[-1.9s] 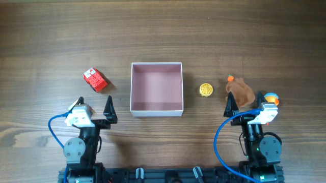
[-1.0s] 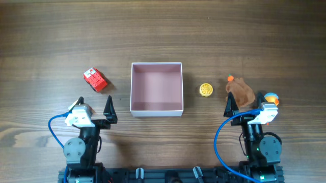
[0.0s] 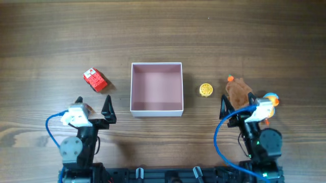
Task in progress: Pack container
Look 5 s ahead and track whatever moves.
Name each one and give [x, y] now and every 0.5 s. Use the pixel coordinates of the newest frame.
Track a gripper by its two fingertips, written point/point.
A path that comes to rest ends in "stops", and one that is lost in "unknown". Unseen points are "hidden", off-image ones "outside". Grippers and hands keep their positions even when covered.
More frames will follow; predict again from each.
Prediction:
red toy truck: [95, 80] [95, 80] [95, 80] [95, 80] [96, 79] [100, 67] [155, 73] [143, 76] [141, 80] stops
robot's left gripper: [82, 98]/[108, 97] [70, 74]/[98, 66] [82, 81]/[104, 67] [91, 88]/[111, 76] [96, 86]/[106, 79] [96, 83]/[104, 78] [148, 85]/[159, 85] [135, 79]/[147, 79] [112, 68]/[140, 65] [72, 118]/[86, 96] [74, 117]/[86, 99]
robot's right gripper: [224, 95]/[248, 93] [217, 78]/[243, 77] [214, 88]/[239, 89] stops

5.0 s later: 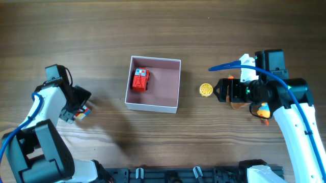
multicolored puzzle cube: [80, 110] [81, 109] hidden hidden [155, 80] stops
robot's left gripper: [74, 117]/[86, 99] [77, 113]/[84, 103] [134, 66]/[147, 65] [151, 75]/[166, 76] [143, 65]/[163, 67] [59, 71]/[80, 55] [69, 72]/[90, 59] stops
robot's right gripper: [215, 90]/[240, 91] [215, 90]/[240, 91] [215, 90]/[240, 90] [215, 90]/[240, 90] [216, 90]/[241, 91] [201, 88]/[224, 83] [193, 94]/[215, 89] [194, 94]/[215, 89] [200, 93]/[210, 91] [189, 64]/[202, 60] [163, 71]/[175, 71]

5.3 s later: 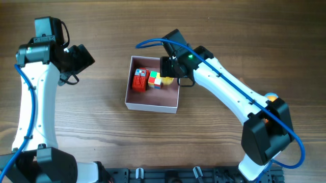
white box with pink interior: [153, 84] [153, 84] [153, 84] [153, 84] [153, 84] [153, 84] [158, 84] [167, 82] stops
red toy truck: [141, 80] [141, 80] [141, 80] [141, 80] [141, 80] [141, 80] [144, 79] [151, 78] stops
multicolored puzzle cube: [155, 80] [155, 80] [155, 80] [155, 80] [155, 80] [155, 80] [159, 79] [166, 77] stops
small round yellow toy: [167, 78] [167, 90] [166, 89] [166, 89] [166, 89] [166, 89] [170, 88] [178, 88] stops
yellow toy duck with blue hat: [268, 107] [268, 107] [268, 107] [267, 106] [252, 95] [196, 60] [175, 74] [182, 73] [183, 77] stops
robot's right gripper: [162, 69]/[175, 70] [168, 72]/[184, 71] [265, 72]/[289, 90] [254, 97]/[273, 112] [268, 95]/[268, 95] [178, 63]/[179, 63] [176, 74]/[176, 74] [179, 71]/[186, 72] [178, 71]/[187, 72] [189, 46]/[208, 46] [239, 76]/[263, 88]

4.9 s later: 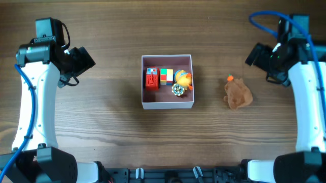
small round yellow toy: [178, 89] [178, 89] hidden hidden hidden hidden hidden hidden hidden hidden [177, 82]
brown plush capybara: [238, 93] [237, 94] [224, 94] [201, 94] [179, 94] [172, 94] [172, 95] [173, 93] [174, 91] stops
robot's left gripper: [70, 77]/[91, 63] [70, 77]/[91, 64] [70, 77]/[91, 64] [70, 77]/[91, 64] [70, 78]/[91, 64] [70, 78]/[91, 64] [70, 77]/[91, 64] [70, 78]/[91, 65] [70, 78]/[91, 65] [75, 74]/[96, 63] [87, 59]/[116, 54]
robot's right gripper: [250, 61]/[275, 76] [231, 97]/[244, 100] [228, 59]/[234, 59] [168, 86]/[172, 82] [172, 103]/[186, 87] [168, 90]/[185, 70] [163, 94]/[164, 93] [177, 99]/[179, 97] [182, 95]/[184, 94] [199, 57]/[227, 57] [232, 39]/[261, 48]

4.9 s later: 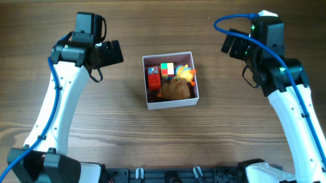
robot's left gripper: [90, 59]/[117, 53] [72, 86]/[104, 81] [71, 109]/[101, 103] [71, 109]/[101, 103] [71, 109]/[101, 103] [71, 109]/[101, 103] [71, 112]/[101, 106] [72, 111]/[98, 104] [83, 98]/[109, 97] stops
robot's right gripper: [228, 35]/[257, 43] [241, 74]/[269, 83] [238, 95]/[262, 107] [239, 94]/[262, 106] [233, 90]/[262, 88] [225, 95]/[252, 92] stops

